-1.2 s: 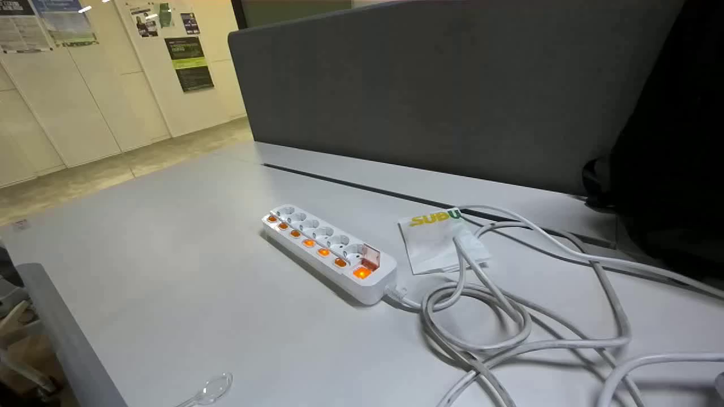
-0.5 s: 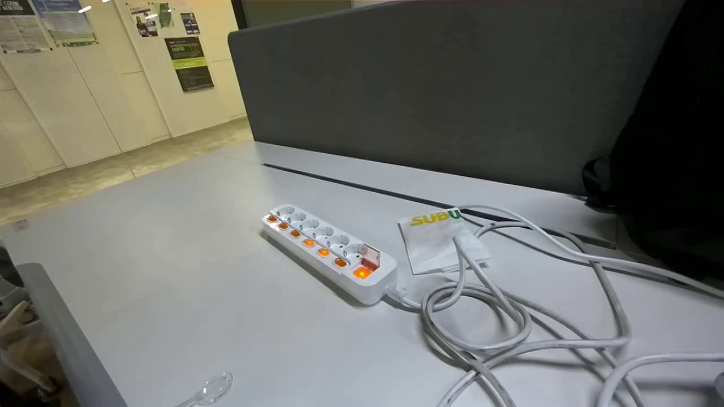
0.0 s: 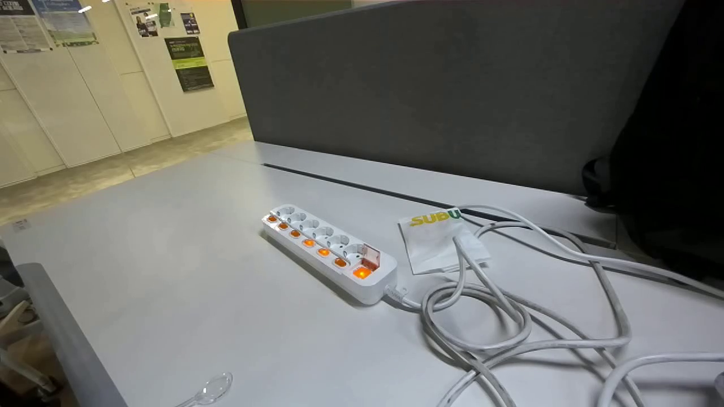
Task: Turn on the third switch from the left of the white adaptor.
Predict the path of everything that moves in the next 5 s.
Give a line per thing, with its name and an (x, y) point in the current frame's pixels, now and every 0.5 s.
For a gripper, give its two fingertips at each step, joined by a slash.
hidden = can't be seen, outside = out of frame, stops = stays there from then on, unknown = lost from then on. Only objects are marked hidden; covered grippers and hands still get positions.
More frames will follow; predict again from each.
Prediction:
gripper: outside outside (221, 48)/(221, 58) (261, 115)/(261, 115) (266, 129)/(266, 129) (276, 145)/(276, 145) (291, 178)/(291, 178) (277, 206)/(277, 206) (285, 219)/(285, 219) (285, 221)/(285, 221) (288, 231)/(288, 231)

